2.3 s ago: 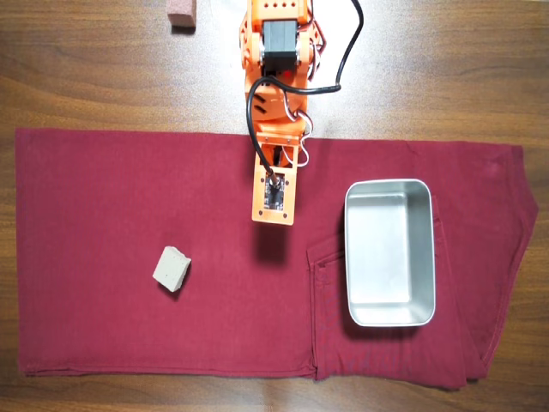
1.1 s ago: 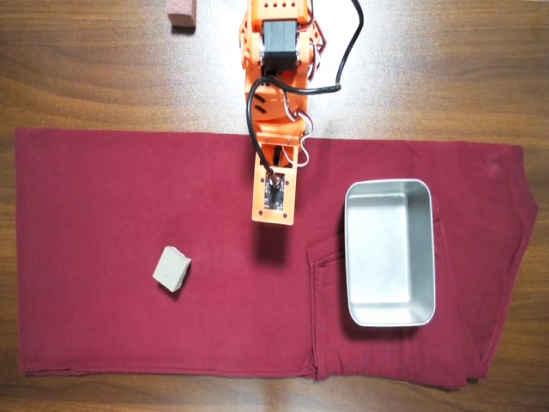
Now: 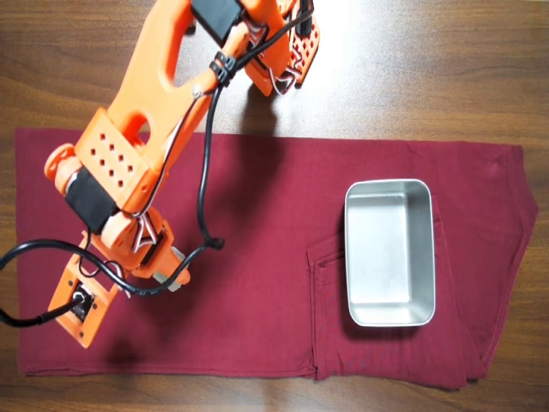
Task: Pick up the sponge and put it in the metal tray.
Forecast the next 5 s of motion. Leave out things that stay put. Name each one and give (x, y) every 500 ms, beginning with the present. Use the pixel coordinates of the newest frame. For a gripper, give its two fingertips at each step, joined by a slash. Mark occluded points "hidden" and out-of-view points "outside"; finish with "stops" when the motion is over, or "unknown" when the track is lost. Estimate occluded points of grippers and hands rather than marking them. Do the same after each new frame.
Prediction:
grey sponge: (172, 269) (172, 269) hidden (350, 336) hidden hidden hidden (371, 233) stops
orange gripper: (142, 263)/(186, 280) (154, 266)/(180, 283) (150, 266)/(173, 276) (331, 342)/(369, 340) (401, 257)/(431, 255) (382, 233)/(412, 232) (371, 235)/(445, 232) (289, 298)/(379, 286) (271, 243)/(306, 239) (268, 199)/(275, 200) (266, 192)/(272, 193)

